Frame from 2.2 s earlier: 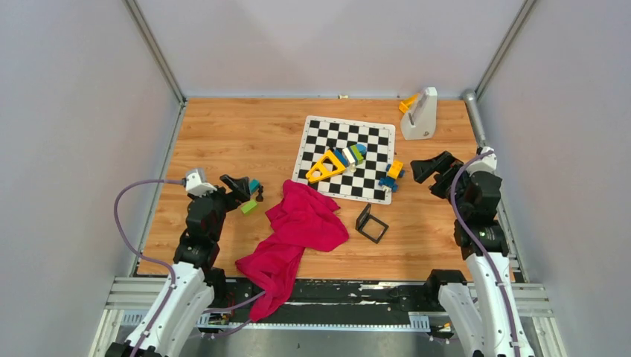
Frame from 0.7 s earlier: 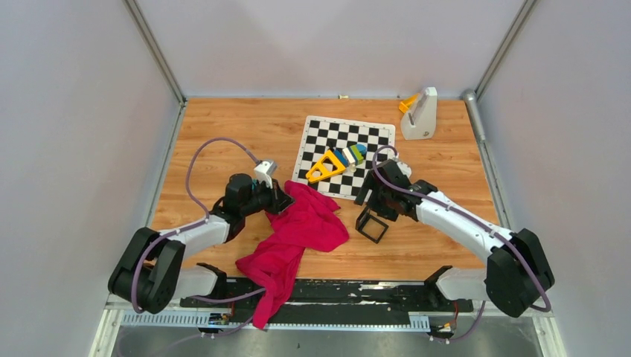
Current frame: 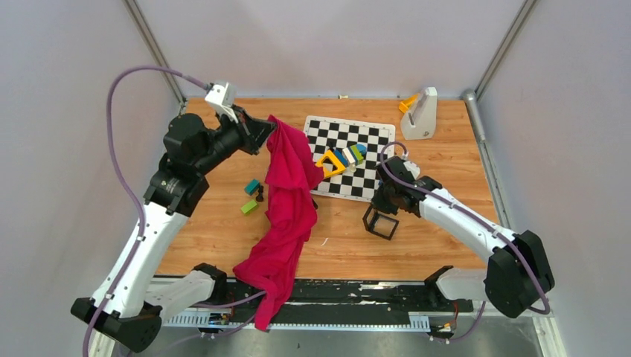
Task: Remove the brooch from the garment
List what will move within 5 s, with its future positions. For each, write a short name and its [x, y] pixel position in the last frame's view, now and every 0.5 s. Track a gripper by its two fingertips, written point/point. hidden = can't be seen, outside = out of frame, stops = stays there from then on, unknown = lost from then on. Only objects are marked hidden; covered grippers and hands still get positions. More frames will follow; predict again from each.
red garment: [283, 217] [274, 189] [268, 177] [269, 196] [275, 202] stops
open black hinged frame box: [381, 223] [384, 225] [386, 222] [395, 216] [421, 210] [421, 210] [421, 210] hidden [421, 210] stops
small black square frame box: [308, 203] [308, 203] [308, 203] [308, 203] [308, 203] [308, 203] [308, 203] [309, 204] [317, 209] [371, 199] [383, 201]
robot's left gripper: [276, 123]/[276, 123] [256, 69]/[256, 69] [216, 68]/[216, 68] [244, 121]/[244, 121] [260, 150]/[260, 150] [264, 186]/[264, 186] [244, 194]/[244, 194] [245, 192]/[245, 192] [246, 190]/[246, 190] [254, 188]/[254, 188] [276, 172]/[276, 172]
robot's right gripper: [373, 204]/[375, 205] [389, 185]/[405, 197] [369, 203]/[384, 211] [398, 197]/[400, 198] [405, 184]/[427, 199] [331, 194]/[354, 193] [308, 201]/[320, 198] [311, 197]/[317, 195] [324, 202]/[325, 202] [389, 198]/[390, 199] [384, 198]/[400, 204]

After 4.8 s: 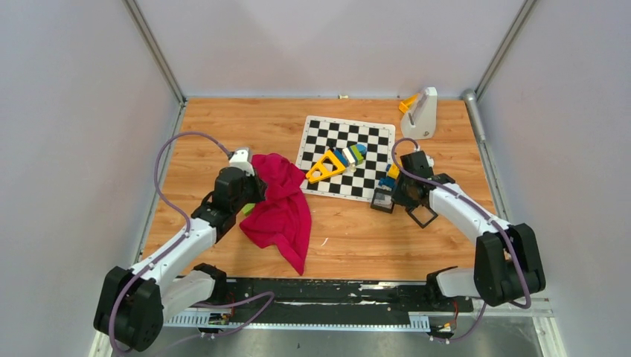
red garment: [276, 206] [273, 194] [268, 186] [259, 179] [267, 156] [279, 152] [297, 199] [300, 207] [295, 202] [289, 208] [305, 212]
round silver brooch: hidden hidden hidden hidden hidden hidden hidden hidden hidden [270, 223] [300, 224]
robot's left gripper: [267, 184]/[267, 184] [273, 130]/[273, 130] [240, 105]/[240, 105] [215, 79]/[215, 79] [192, 58]/[192, 58] [117, 55]/[117, 55] [211, 124]/[211, 124] [237, 116]/[237, 116] [231, 107]/[231, 107] [208, 145]/[208, 145] [270, 151]/[270, 151]
robot's right gripper: [393, 200]/[396, 201] [340, 202]/[358, 203] [304, 225]/[318, 224] [302, 221]/[302, 221] [339, 149]/[340, 149] [387, 97]/[388, 97] [361, 172]/[361, 172] [319, 188]/[337, 185] [286, 209]/[293, 205] [295, 229]/[296, 229] [335, 198]/[336, 198]

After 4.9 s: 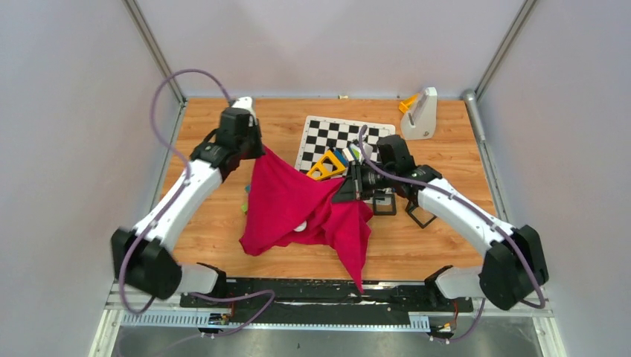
round silver brooch: [301, 226] [295, 208] [292, 198] [292, 198] [293, 203] hidden hidden hidden [285, 196] [293, 197] [293, 198]
robot's left gripper: [262, 146]/[262, 146] [273, 140]/[273, 140] [260, 142]/[284, 145] [283, 190]/[291, 192] [290, 218]/[290, 218] [279, 202]/[296, 206] [287, 201]/[301, 205] [287, 204]/[288, 204] [286, 200]/[286, 200] [294, 200]/[294, 200] [293, 202]/[294, 202]
robot's right gripper: [332, 200]/[332, 200] [336, 195]/[351, 196] [332, 204]/[349, 201] [315, 204]/[322, 202] [321, 221]/[323, 221] [322, 220]/[324, 220] [325, 220]/[326, 220] [323, 218]/[325, 218] [312, 222]/[322, 218] [298, 221]/[304, 219] [301, 218]/[301, 218]

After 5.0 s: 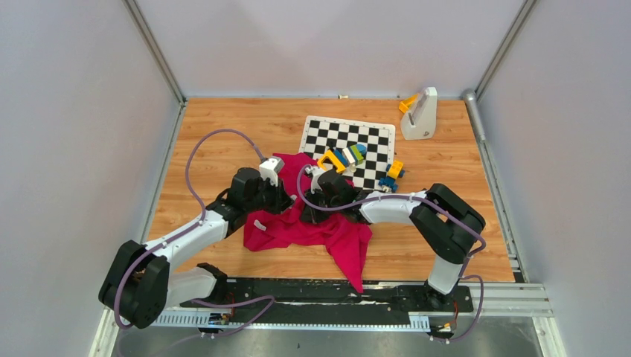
red garment: [310, 214] [310, 214] [310, 214] [314, 216] [319, 218] stops
round silver brooch: [293, 198] [294, 199] [290, 199] [293, 186] [296, 181] stops
robot's left gripper: [293, 202]/[294, 202] [292, 202]/[292, 202] [288, 200]/[288, 200] [292, 187]/[292, 187] stops
robot's right gripper: [301, 218]/[301, 218] [300, 219]/[301, 219] [302, 219]/[302, 219] [303, 209]/[311, 205] [306, 184]/[314, 186] [301, 181]/[305, 184] [302, 176]/[306, 181] [303, 177]/[304, 179] [302, 178]/[303, 179] [300, 177]/[301, 178] [300, 185]/[304, 187]

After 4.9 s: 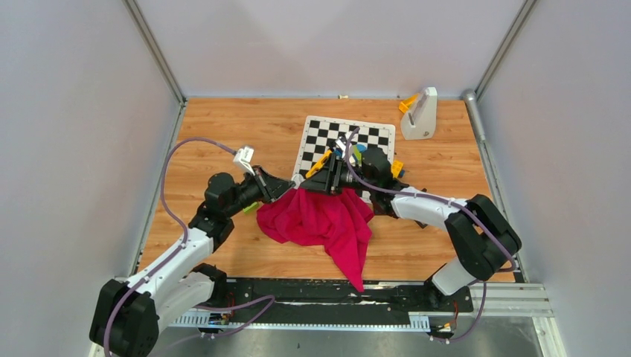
round silver brooch: [297, 180] [292, 181] [288, 182] [283, 188] [277, 195] [289, 188] [295, 183] [300, 181] stops
robot's left gripper: [294, 182]/[294, 182] [290, 184]/[290, 184] [286, 184]/[286, 184] [281, 189]/[281, 189] [275, 197]/[275, 197] [285, 188]/[285, 188] [291, 184]/[291, 184] [295, 181]/[295, 181] stops
robot's right gripper: [300, 184]/[304, 187] [295, 191]/[298, 192] [294, 187]/[297, 188] [299, 180]/[300, 180] [307, 173]/[318, 174] [311, 183]/[321, 180] [310, 188]/[320, 183] [306, 189]/[312, 186] [304, 182]/[306, 181] stops

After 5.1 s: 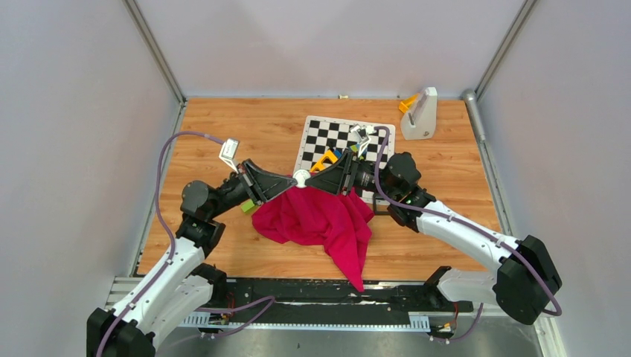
red garment: [319, 219] [319, 219] [319, 219] [319, 219] [319, 219] [319, 219] [319, 218] [306, 212] stops
round silver brooch: [301, 178] [301, 179] [300, 179] [298, 178] [303, 187] [311, 198] [311, 205] [282, 183] [308, 187] [311, 197] [314, 196]
open black hinged frame box: [421, 210] [421, 210] hidden hidden hidden hidden [421, 210] [421, 210] [421, 210] [409, 217] [388, 234]
robot's left gripper: [296, 179]/[296, 179] [297, 181]/[297, 181] [296, 182]/[296, 182] [295, 182]/[295, 182] [294, 184]/[294, 184] [308, 202]/[308, 202] [304, 205]/[304, 205] [277, 176]/[277, 176] [303, 186]/[303, 186] [305, 195]/[305, 195] [309, 194]/[309, 194]
robot's right gripper: [305, 180]/[307, 178] [304, 179]/[304, 178] [301, 179]/[302, 178] [301, 176]/[302, 176] [302, 177]/[304, 177] [339, 172]/[351, 175] [389, 189]/[413, 203] [409, 187]/[425, 203] [416, 195]/[418, 197] [406, 201]/[407, 203] [379, 222]/[381, 223]

